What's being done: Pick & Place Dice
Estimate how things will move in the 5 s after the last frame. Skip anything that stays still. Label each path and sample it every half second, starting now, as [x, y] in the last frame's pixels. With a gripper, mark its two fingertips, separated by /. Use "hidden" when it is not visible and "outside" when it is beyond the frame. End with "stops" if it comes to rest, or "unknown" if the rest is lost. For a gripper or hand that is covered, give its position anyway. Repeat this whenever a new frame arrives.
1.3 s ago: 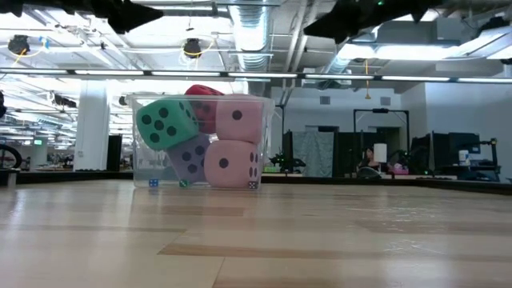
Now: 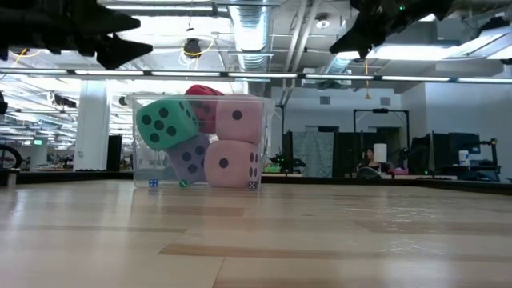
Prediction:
robot's left gripper: [153, 47]/[141, 24] [148, 55]/[134, 34] [139, 52]/[123, 29] [142, 70]/[123, 51] [143, 74]/[124, 57] [143, 73]/[124, 57] [143, 73]/[124, 57] [143, 74]/[124, 57] [145, 82]/[125, 67] [146, 89]/[126, 76] [146, 89]/[126, 77]
robot's right gripper: [332, 51]/[332, 51] [331, 51]/[331, 51] [331, 49]/[331, 49] [331, 47]/[331, 47] [330, 44]/[330, 44] [371, 35]/[371, 35] [406, 25]/[406, 25] [415, 31]/[415, 31] [392, 79]/[392, 79] [390, 95]/[390, 95] [390, 95]/[390, 95]

